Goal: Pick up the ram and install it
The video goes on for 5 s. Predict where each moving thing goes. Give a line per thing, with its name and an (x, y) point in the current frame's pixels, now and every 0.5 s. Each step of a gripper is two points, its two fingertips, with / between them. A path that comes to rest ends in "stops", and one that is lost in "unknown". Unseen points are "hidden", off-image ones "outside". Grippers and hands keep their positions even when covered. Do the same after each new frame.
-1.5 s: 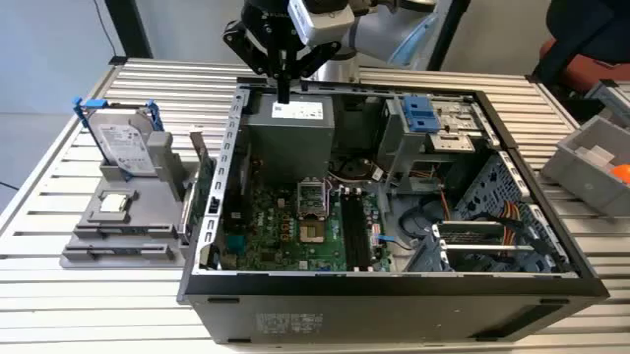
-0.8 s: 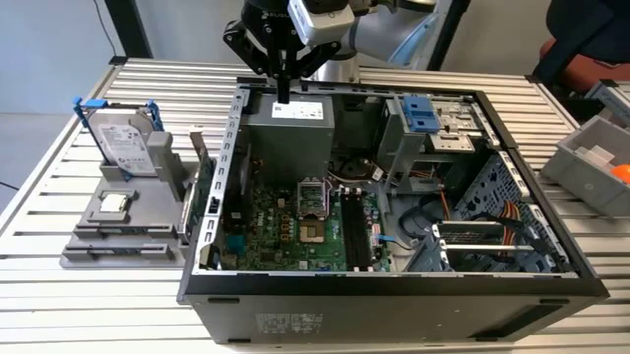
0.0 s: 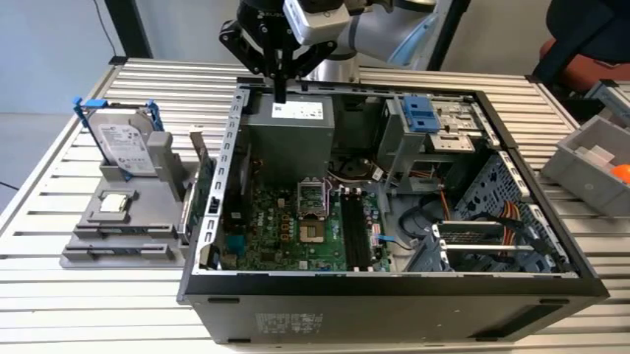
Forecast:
gripper: (282, 99)/(282, 99) (280, 98)/(280, 98) (280, 97)/(280, 97) (279, 97)/(279, 97) (279, 97)/(279, 97) (279, 97)/(279, 97) (277, 97)/(277, 97) (273, 97)/(273, 97) (269, 96)/(269, 96) (265, 96)/(265, 96) (263, 96)/(263, 96)

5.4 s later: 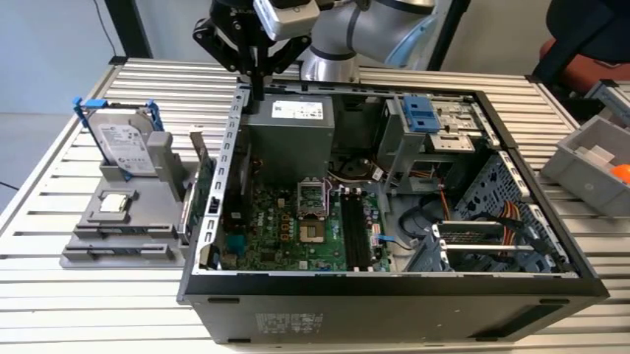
gripper: (260, 96)/(260, 96) (257, 96)/(257, 96) (254, 96)/(254, 96) (250, 96)/(250, 96) (244, 95)/(244, 95) (240, 95)/(240, 95) (236, 95)/(236, 95) (232, 94)/(232, 94) (227, 94)/(227, 94) (222, 94)/(222, 94) (218, 94)/(218, 94)

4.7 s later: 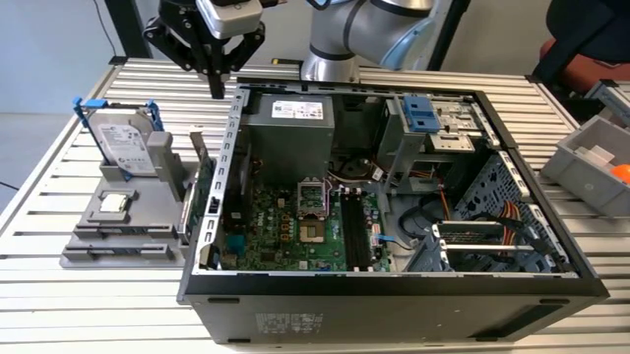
gripper: (220, 94)/(220, 94) (215, 94)/(215, 94) (210, 94)/(210, 94) (206, 94)/(206, 94) (200, 94)/(200, 94) (194, 94)/(194, 94) (189, 94)/(189, 94) (184, 94)/(184, 94) (178, 93)/(178, 93) (172, 93)/(172, 93) (166, 93)/(166, 93)

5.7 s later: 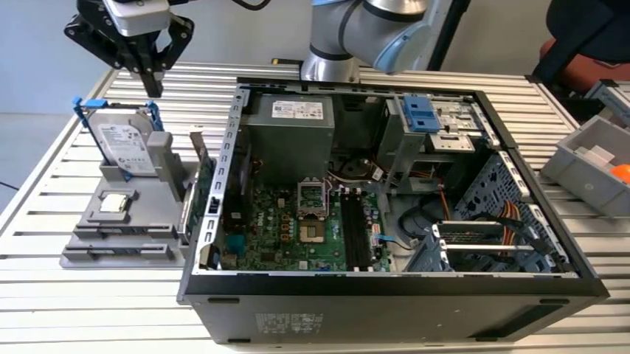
gripper: (157, 92)/(157, 92) (151, 92)/(151, 92) (146, 91)/(146, 91) (139, 90)/(139, 90) (134, 89)/(134, 89) (128, 88)/(128, 88) (124, 86)/(124, 86) (120, 85)/(120, 85) (116, 85)/(116, 85) (113, 84)/(113, 84) (107, 84)/(107, 84)

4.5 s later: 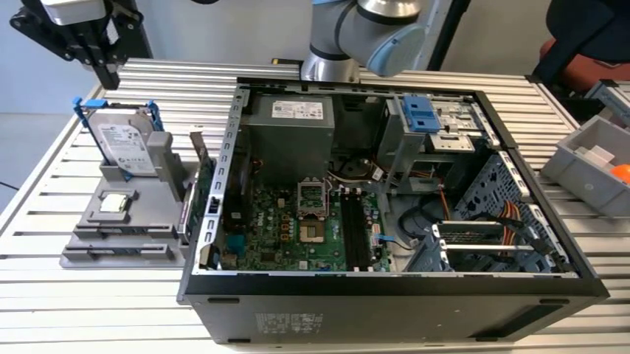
gripper: (113, 84)/(113, 84) (107, 84)/(107, 84) (106, 84)/(106, 84) (106, 84)/(106, 84) (104, 86)/(104, 86) (102, 87)/(102, 87) (101, 90)/(101, 90) (99, 92)/(99, 92) (98, 94)/(98, 94) (97, 96)/(97, 96) (96, 99)/(96, 99)

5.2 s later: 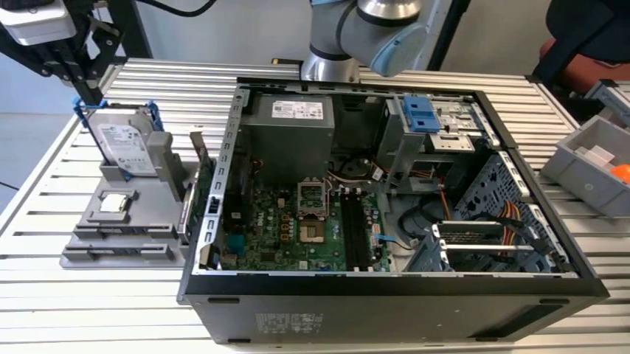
gripper: (95, 100)/(95, 100) (93, 103)/(93, 103) (91, 107)/(91, 107) (88, 111)/(88, 111) (85, 116)/(85, 116) (82, 121)/(82, 121) (79, 125)/(79, 125) (76, 130)/(76, 130) (73, 135)/(73, 135) (69, 141)/(69, 141) (65, 147)/(65, 147)

